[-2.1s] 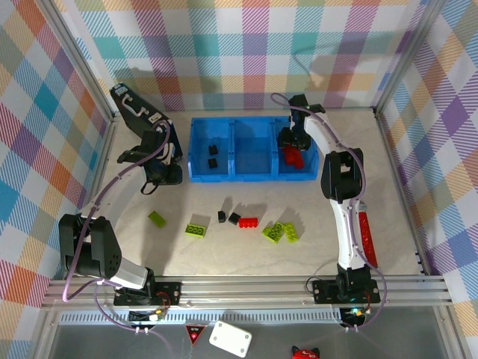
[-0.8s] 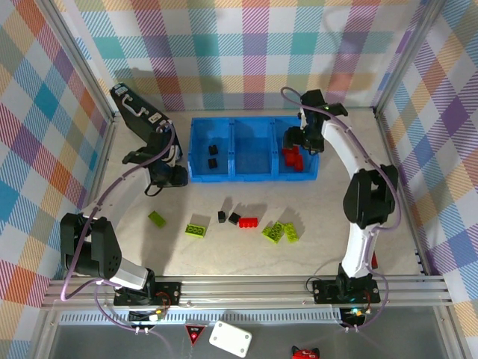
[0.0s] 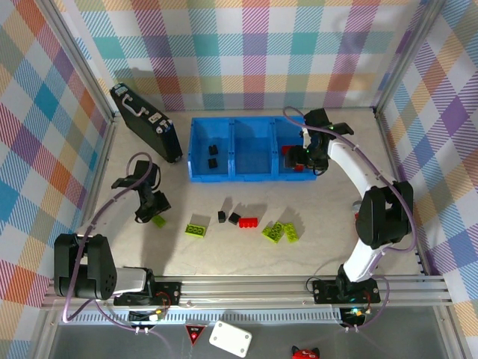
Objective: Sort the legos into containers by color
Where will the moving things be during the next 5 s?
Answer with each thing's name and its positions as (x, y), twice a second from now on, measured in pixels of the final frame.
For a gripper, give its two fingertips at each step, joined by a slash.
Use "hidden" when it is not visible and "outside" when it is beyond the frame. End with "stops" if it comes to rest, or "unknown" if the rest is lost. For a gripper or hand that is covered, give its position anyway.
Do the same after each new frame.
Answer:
lime green lego brick: (157, 219) (157, 219) (157, 219) (156, 218) (156, 217) (173, 187) (200, 165) (228, 159) (249, 159) hidden hidden
robot's left gripper: (150, 215)/(163, 208) (149, 218)/(160, 211) (150, 221)/(160, 215) (151, 222)/(159, 217) (153, 218)/(160, 214) (166, 185)/(173, 182) (194, 160)/(202, 159) (233, 151)/(240, 150) (247, 157)/(254, 157) (250, 165)/(257, 164) (249, 165)/(259, 165)
robot's right gripper: (290, 166)/(310, 167) (290, 165)/(310, 167) (291, 166)/(311, 167) (291, 167)/(311, 169) (291, 167)/(311, 169) (294, 170)/(314, 171) (296, 174)/(317, 176) (300, 174)/(320, 177) stops

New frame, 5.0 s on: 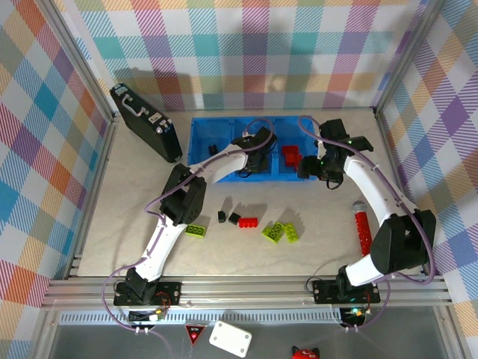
long red lego brick: (248, 222) (248, 222) (248, 222) (248, 222) (248, 222) (248, 222) (248, 222) (248, 223) (251, 219) (262, 209) (281, 189)
robot's left gripper: (249, 165)/(259, 165) (247, 150)/(257, 150) (224, 165)/(235, 165) (179, 173)/(189, 170) (158, 180)/(168, 177) (155, 181)/(165, 178) (155, 181)/(165, 178) (155, 181)/(165, 179) (154, 180)/(165, 177) (152, 182)/(163, 180) (156, 184)/(166, 182)
robot's right gripper: (303, 175)/(324, 177) (302, 179)/(321, 182) (286, 187)/(305, 189) (258, 201)/(278, 201) (240, 211)/(261, 210) (240, 217)/(262, 216) (239, 223)/(261, 222) (240, 223)/(259, 223) (242, 222)/(260, 221) (254, 207)/(273, 208) (277, 188)/(295, 191)

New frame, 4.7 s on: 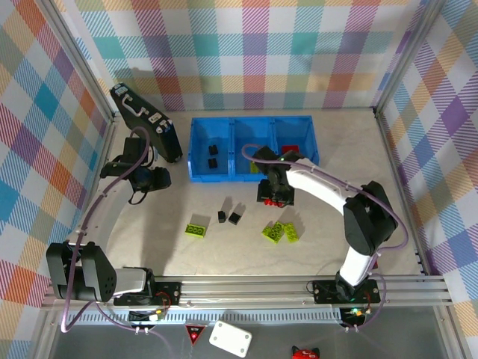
long red lego brick: (273, 201) (286, 180) (295, 165) (293, 164) (290, 167) (288, 171) stops
robot's left gripper: (154, 183)/(165, 181) (156, 184)/(167, 182) (156, 184)/(167, 182) (156, 184)/(167, 182) (156, 184)/(167, 182) (156, 184)/(167, 182) (157, 185)/(168, 184) (163, 187)/(174, 186) (179, 202)/(190, 201) (185, 221)/(204, 223) (184, 227)/(206, 231)
robot's right gripper: (265, 200)/(283, 202) (283, 175)/(301, 179) (286, 164)/(303, 167) (284, 161)/(299, 165) (283, 166)/(298, 170) (282, 167)/(299, 171) (286, 155)/(304, 159) (288, 167)/(305, 172) (283, 174)/(300, 178) stops

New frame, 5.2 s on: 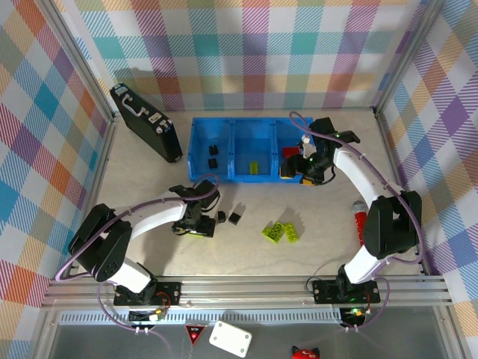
robot's left gripper: (185, 229)/(206, 233) (187, 230)/(204, 234) (191, 223)/(207, 225) (210, 194)/(225, 195) (235, 177)/(251, 178) (245, 165)/(261, 165) (248, 156)/(263, 157) (242, 154)/(256, 154) (243, 158)/(256, 158) stops
robot's right gripper: (283, 177)/(300, 182) (284, 178)/(301, 183) (285, 178)/(302, 183) (288, 180)/(305, 184) (291, 183)/(309, 188) (292, 186)/(310, 190) (294, 191)/(312, 195) (294, 192)/(313, 196) stops

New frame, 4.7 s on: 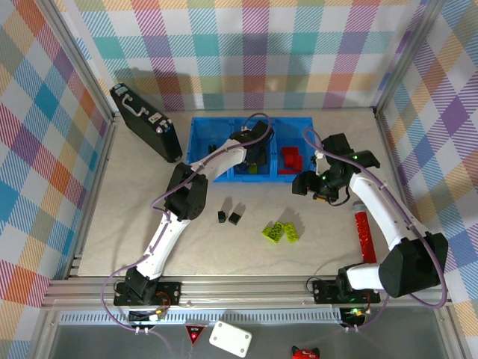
robot's left gripper: (243, 159)/(258, 159) (243, 156)/(259, 155) (243, 158)/(260, 157) (244, 153)/(261, 152) (232, 154)/(250, 153) (217, 170)/(235, 169) (216, 170)/(233, 168) stops
robot's right gripper: (295, 192)/(313, 197) (296, 194)/(314, 199) (296, 194)/(314, 199) (294, 197)/(312, 202) (283, 207)/(301, 210) (275, 219)/(293, 226) (273, 227)/(288, 236) (270, 225)/(284, 234) (269, 225)/(282, 233) stops

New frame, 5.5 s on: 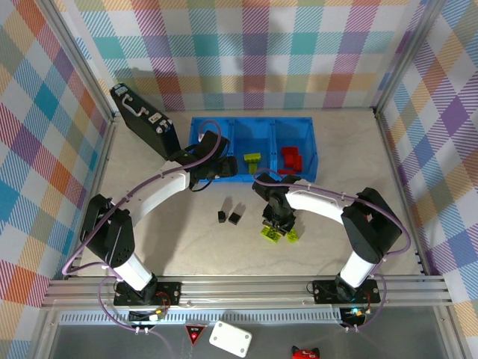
lime green lego brick: (275, 230) (269, 215) (258, 185) (248, 161) (242, 164) stops
robot's left gripper: (213, 168)/(231, 166) (200, 173)/(218, 170) (187, 185)/(205, 181) (182, 188)/(200, 184) (180, 190)/(198, 185) (180, 192)/(199, 187) (192, 199)/(208, 197) (206, 208)/(218, 208) (214, 213)/(225, 213) (217, 214)/(226, 214) (218, 214)/(224, 214)
robot's right gripper: (271, 228)/(279, 232) (267, 211)/(274, 214) (252, 179)/(259, 180) (242, 155)/(249, 156) (236, 160)/(246, 161) (238, 162)/(250, 163) (247, 161)/(259, 163) (263, 184)/(276, 185) (266, 189)/(280, 190) stops

